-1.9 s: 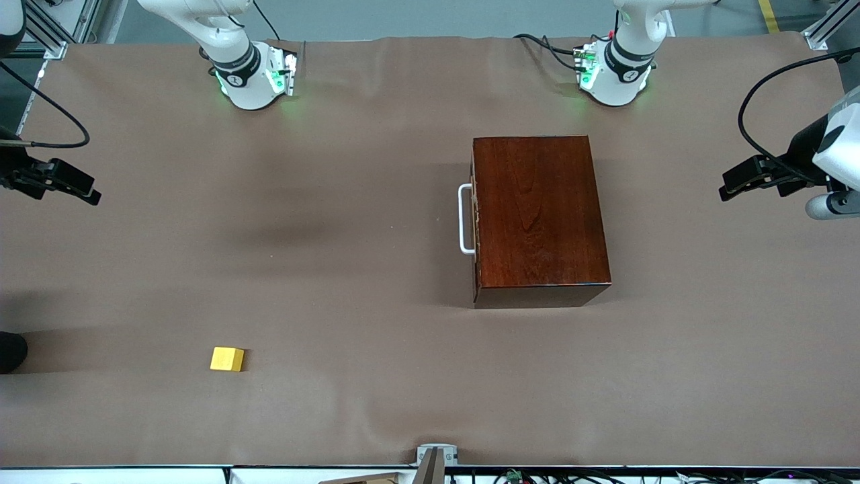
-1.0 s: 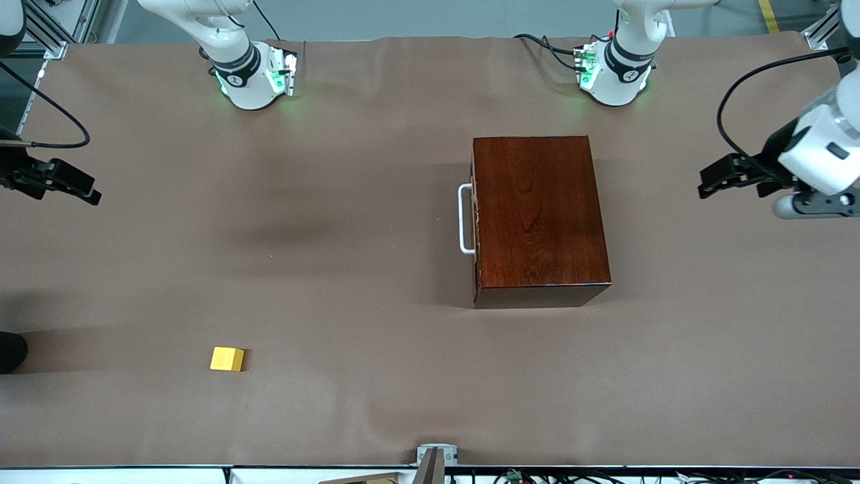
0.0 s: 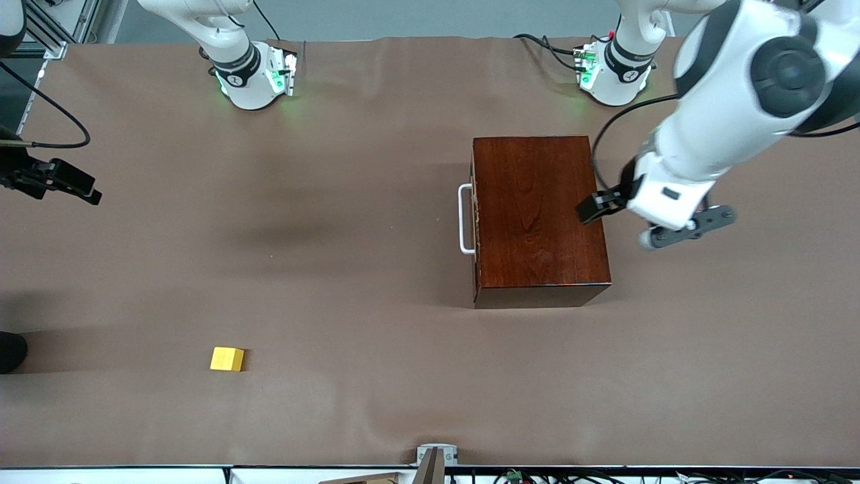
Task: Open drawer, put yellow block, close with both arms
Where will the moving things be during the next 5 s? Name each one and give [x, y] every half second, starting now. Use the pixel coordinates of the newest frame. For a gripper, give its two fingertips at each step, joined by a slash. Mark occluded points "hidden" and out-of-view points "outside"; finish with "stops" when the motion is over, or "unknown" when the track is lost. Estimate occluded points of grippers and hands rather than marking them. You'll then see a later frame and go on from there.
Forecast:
wooden drawer with white handle: [532, 221] [532, 221] [532, 221] [532, 221] [532, 221] [532, 221] [532, 221] [532, 221] [526, 221] [520, 221] [514, 221]
robot's left gripper: [582, 221]/[628, 205] [510, 248]/[550, 228] [458, 254]/[498, 235] [436, 246]/[476, 232] [419, 230]/[458, 220] [426, 219]/[465, 215] [426, 219]/[464, 215] [426, 219]/[462, 216] [418, 222]/[454, 218] [409, 224]/[446, 218] [402, 227]/[439, 223]

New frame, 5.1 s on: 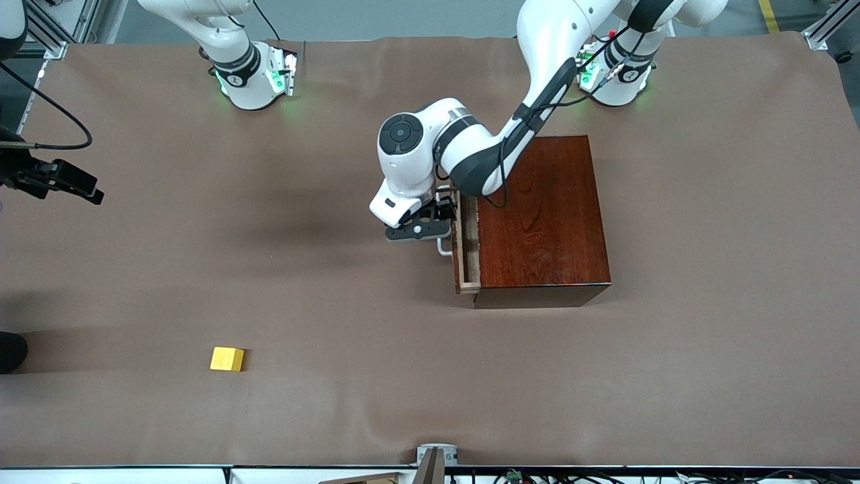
wooden drawer with white handle: [513, 221] [510, 221] [509, 221] [506, 221] [504, 221] [501, 221] [499, 221] [497, 221] [494, 221] stops
robot's left gripper: [401, 227]/[439, 223] [400, 230]/[437, 226] [398, 232]/[435, 227] [395, 232]/[433, 227] [379, 232]/[416, 229] stops

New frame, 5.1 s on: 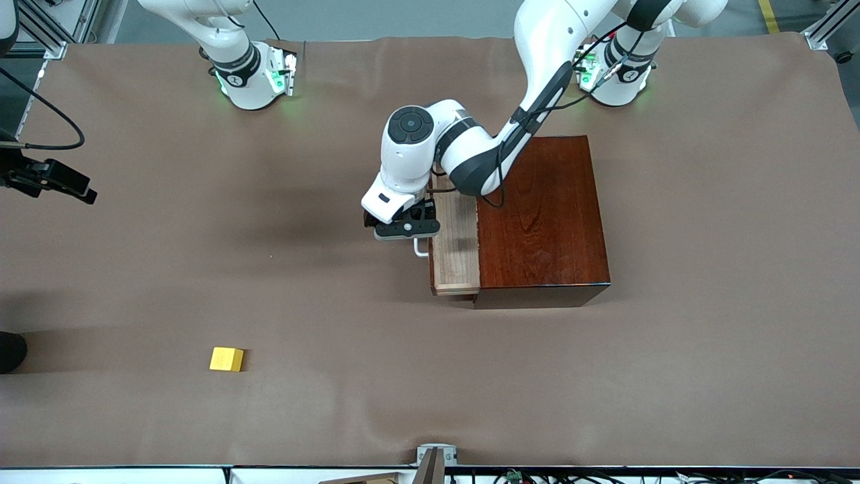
yellow block: [227, 359] [227, 359] [227, 359] [227, 359] [227, 359] [227, 359] [227, 359] [227, 359] [220, 347] [208, 327] [311, 264]
robot's left gripper: [378, 231]/[416, 228] [356, 217]/[396, 221] [362, 225]/[403, 227] [453, 280]/[495, 270] [567, 311]/[607, 296] [678, 310]/[719, 293] [686, 286]/[734, 275] [683, 254]/[738, 249] [697, 199]/[754, 196] [707, 184]/[764, 185] [698, 185]/[752, 185]
robot's right gripper: [41, 193]/[92, 199] [41, 193]/[92, 199] [41, 193]/[92, 199] [41, 193]/[92, 199] [83, 213]/[133, 215] [162, 292]/[206, 292] [186, 337]/[226, 337] [208, 349]/[244, 350] [218, 356]/[240, 357] [203, 326]/[226, 327] [268, 253]/[295, 256]

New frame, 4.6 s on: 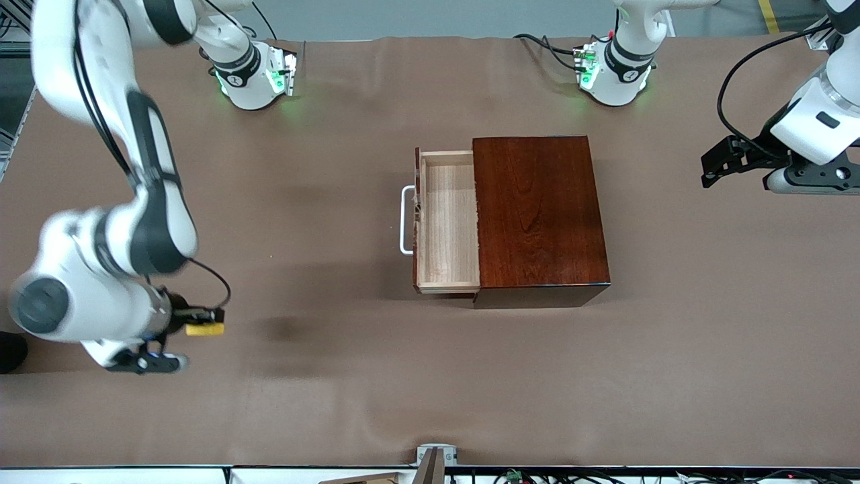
yellow block: [206, 324] [334, 251] [433, 217] [450, 243] [450, 254] stops
robot's left gripper: [706, 184]/[762, 186] [694, 187]/[748, 186] [670, 188]/[724, 183] [662, 198]/[716, 194] [644, 228]/[696, 226] [624, 256]/[672, 255] [620, 268]/[667, 267] [613, 281]/[658, 279] [576, 283]/[618, 268] [502, 265]/[537, 239] [421, 252]/[445, 221]
robot's right gripper: [196, 317]/[220, 317] [306, 238]/[333, 242] [422, 213]/[448, 214] [437, 242]/[461, 243] [438, 251]/[461, 252] [430, 249]/[469, 251] [359, 216]/[406, 220] [163, 224]/[212, 230] [70, 204]/[118, 210] stops

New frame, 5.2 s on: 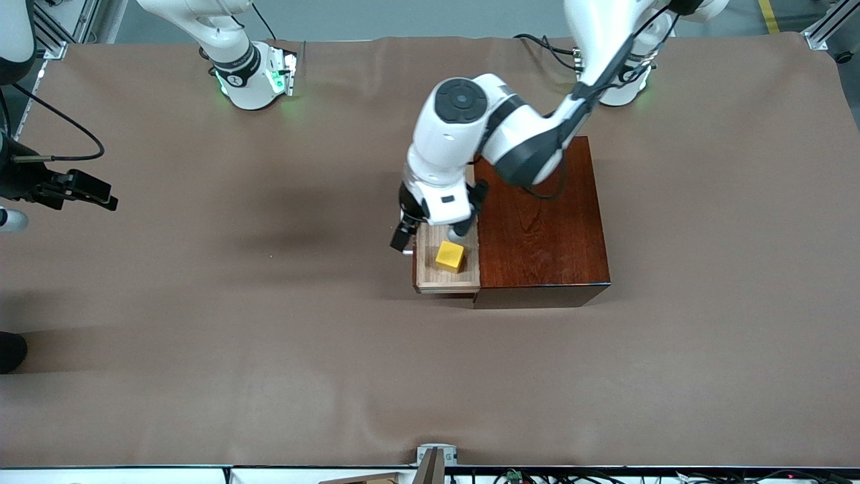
wooden drawer with white handle: [474, 221] [474, 221] [475, 221] [478, 221] [496, 221] [514, 221] [529, 221] stops
robot's left gripper: [397, 247]/[415, 213] [383, 230]/[389, 194] [403, 232]/[403, 196] [409, 235]/[410, 199] [423, 231]/[424, 196] [451, 230]/[450, 195] [468, 230]/[465, 194] [471, 228]/[469, 193] [468, 228]/[465, 192] [539, 262]/[533, 219] [669, 299]/[659, 249]

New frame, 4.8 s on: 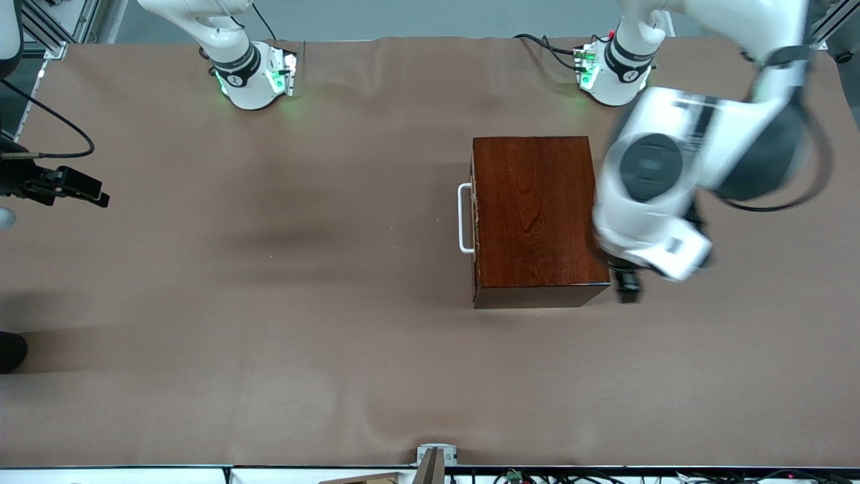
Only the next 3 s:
robot's left gripper: [620, 290]/[611, 242] [731, 291]/[725, 239] [769, 241]/[786, 196] [751, 193]/[795, 169] [738, 173]/[794, 169] [727, 172]/[783, 169] [726, 172]/[783, 174]

